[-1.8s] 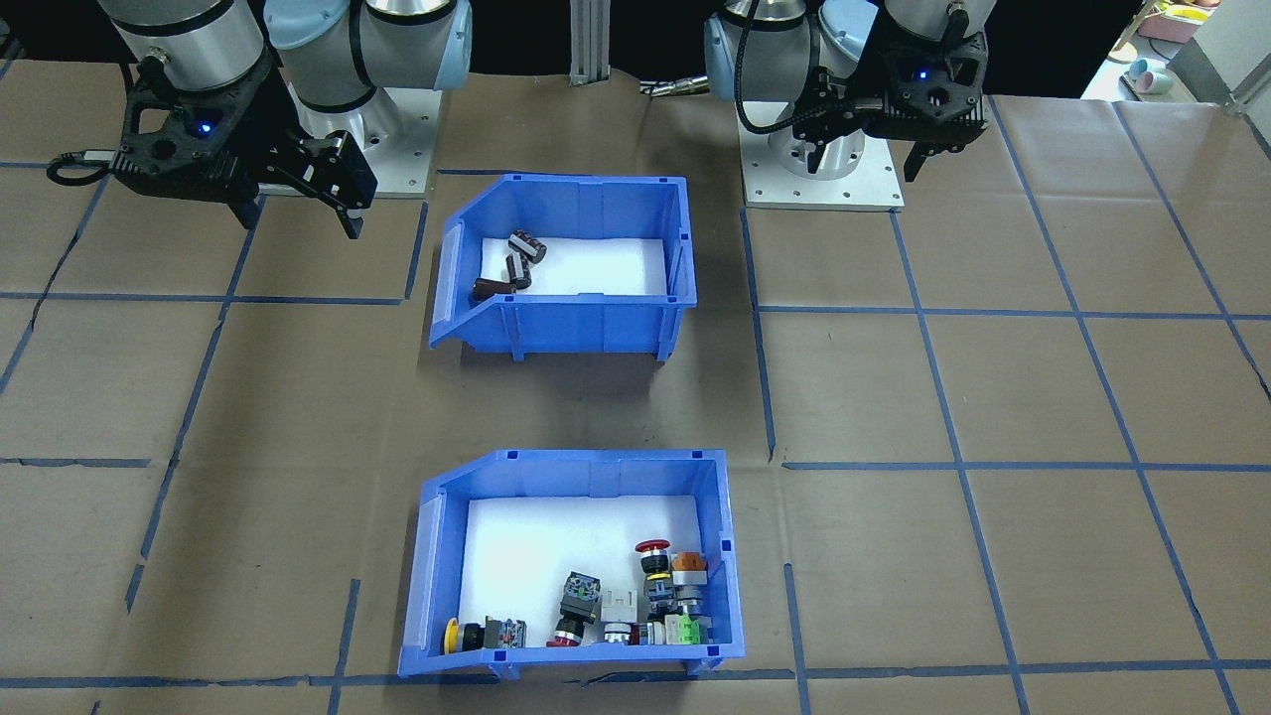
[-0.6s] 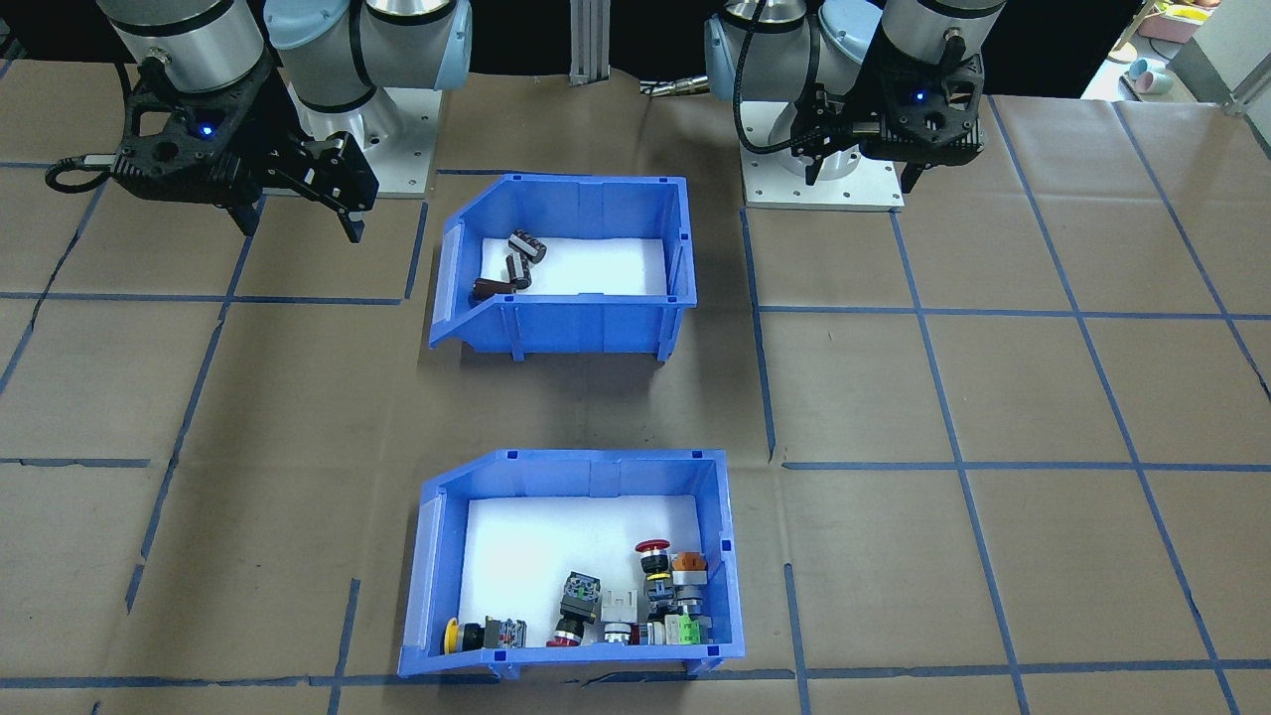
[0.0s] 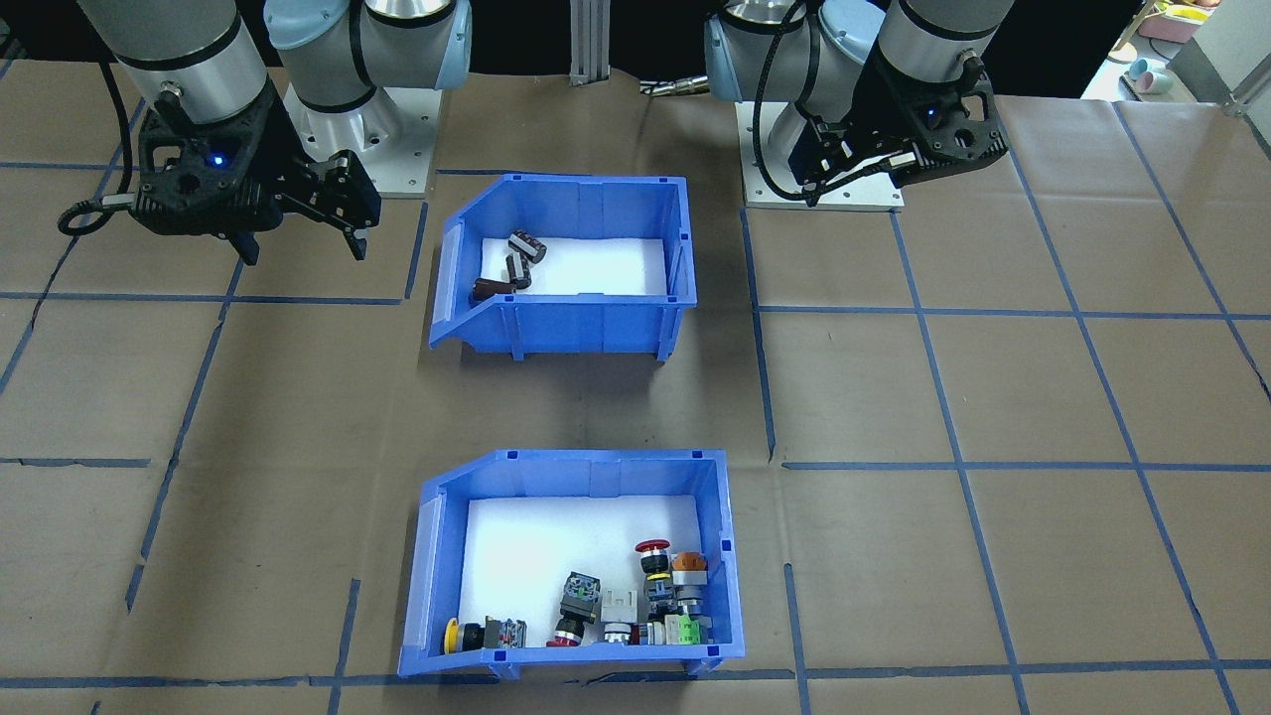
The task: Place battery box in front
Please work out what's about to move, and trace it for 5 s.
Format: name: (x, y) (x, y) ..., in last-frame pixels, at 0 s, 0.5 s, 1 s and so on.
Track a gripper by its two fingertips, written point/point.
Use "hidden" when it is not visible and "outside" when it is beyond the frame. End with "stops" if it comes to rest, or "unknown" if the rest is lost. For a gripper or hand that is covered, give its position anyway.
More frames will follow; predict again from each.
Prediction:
blue bin with batteries: (566, 266) (566, 266) (566, 266) (566, 266) (566, 266) (566, 266) (566, 266) (566, 266) (571, 269) (583, 275) (657, 305)
blue bin with push buttons: (574, 564) (574, 564) (574, 564) (574, 564) (574, 564) (574, 564) (579, 571) (586, 582) (513, 599) (410, 612) (253, 555)
robot's left gripper: (893, 184)/(812, 200) (872, 166)/(809, 205) (776, 133)/(744, 191) (684, 143)/(678, 203) (636, 169)/(635, 222) (612, 156)/(610, 209) (611, 156)/(608, 209) (603, 185)/(602, 219) (594, 209)/(594, 209) (608, 213)/(608, 213) (674, 232)/(674, 232)
robot's right gripper: (358, 254)/(259, 258) (366, 295)/(268, 328) (416, 353)/(342, 426) (502, 391)/(468, 481) (605, 410)/(601, 493) (614, 445)/(621, 524) (592, 491)/(593, 519) (602, 495)/(603, 504) (587, 489)/(587, 494) (458, 517)/(457, 523) (303, 466)/(301, 471)

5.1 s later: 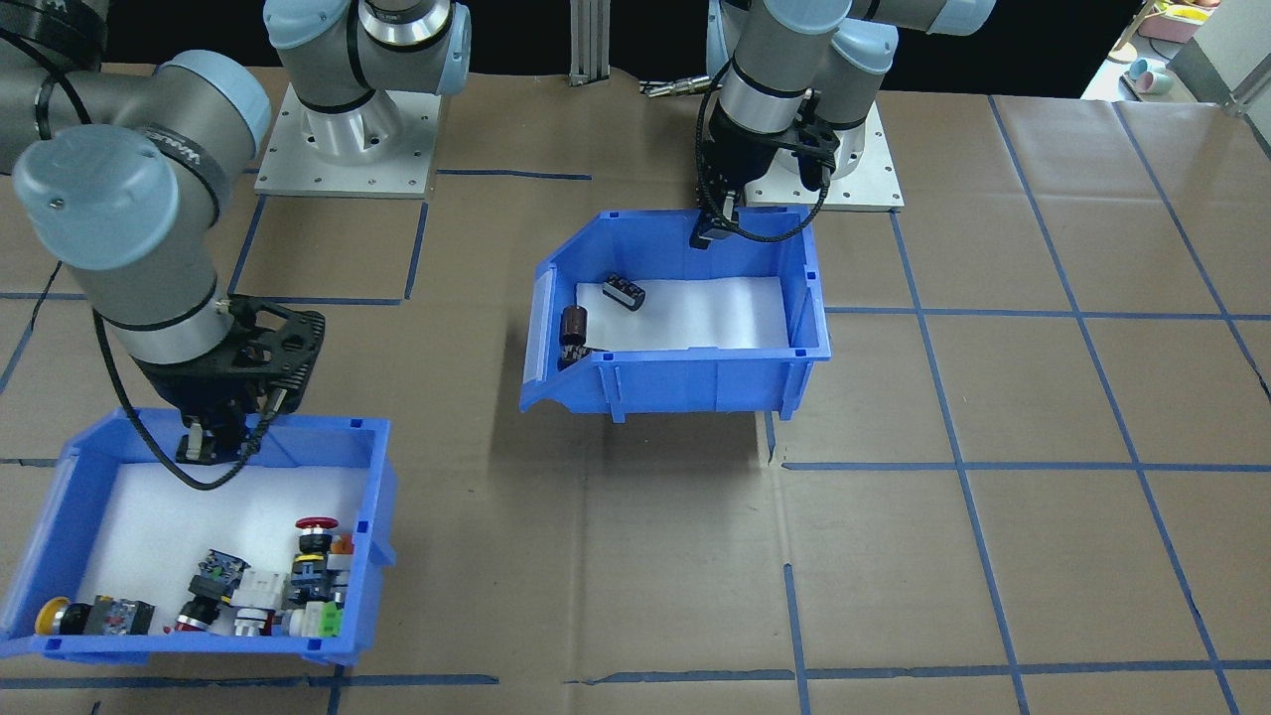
blue bin with batteries: (679, 314) (680, 415) (678, 512) (622, 547) (566, 582) (540, 598) stops
blue bin with push buttons: (207, 538) (205, 467) (203, 399) (210, 388) (217, 378) (245, 361) (291, 338) (337, 315) (403, 308) (471, 307) (492, 314)
robot's left gripper: (695, 243)/(695, 243) (728, 312)/(728, 312) (699, 428)/(699, 428) (597, 508)/(597, 511) (567, 487)/(565, 524) (579, 446)/(580, 528) (653, 382)/(645, 465) (770, 283)/(726, 349) (872, 220)/(791, 250) (909, 184)/(811, 176) (905, 120)/(808, 116)
robot's right gripper: (262, 446)/(261, 451) (197, 367)/(195, 372) (227, 321)/(225, 326) (238, 310)/(237, 314) (240, 305)/(239, 309) (245, 280)/(244, 285) (276, 261)/(275, 266) (349, 242)/(347, 247) (433, 229)/(432, 234) (498, 240)/(498, 244) (540, 252)/(540, 257)

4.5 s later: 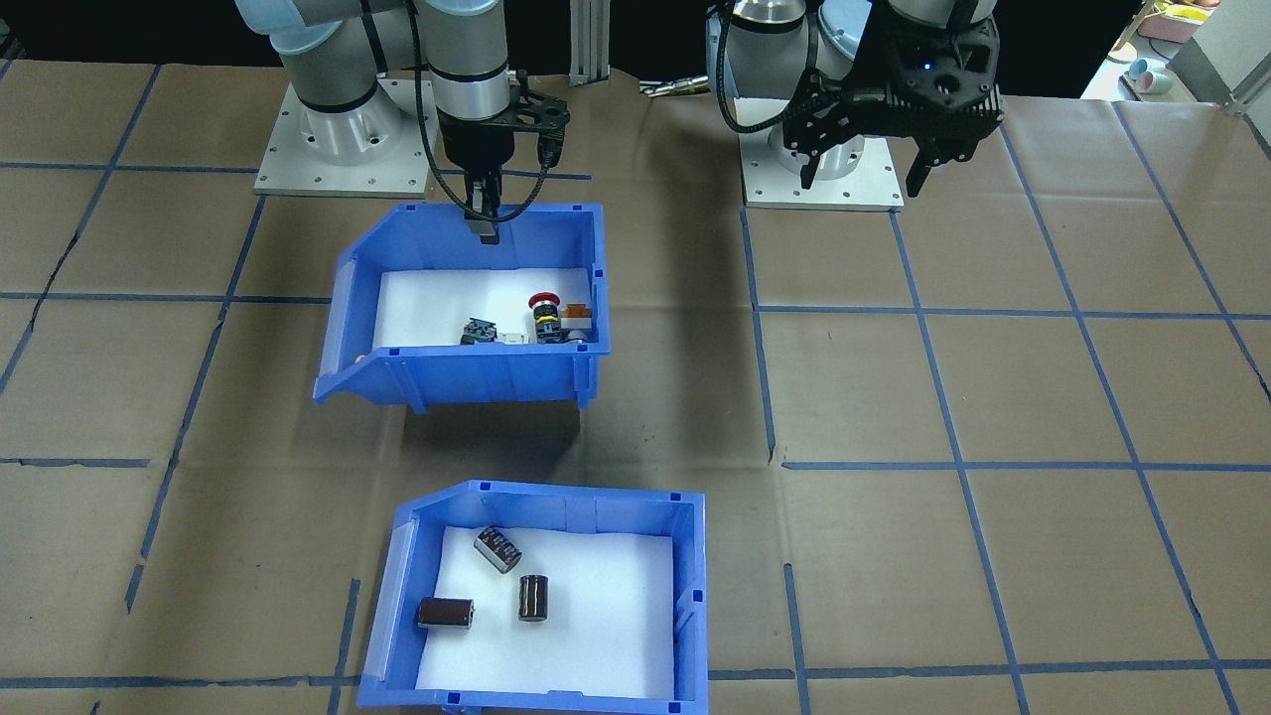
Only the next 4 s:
blue bin with push buttons: (469, 306) (490, 313) (511, 320) (522, 324) stops
robot's left gripper: (907, 191)/(810, 184) (905, 123)/(808, 119) (904, 126)/(809, 122) (900, 153)/(804, 148) (906, 178)/(813, 172) (933, 175)/(840, 175) stops
robot's right gripper: (492, 238)/(492, 243) (539, 252)/(538, 256) (548, 237)/(542, 271) (549, 224)/(541, 272) (536, 190)/(527, 240) (495, 173)/(471, 227) (408, 212)/(334, 258) (367, 234)/(265, 246) (356, 261)/(255, 254)

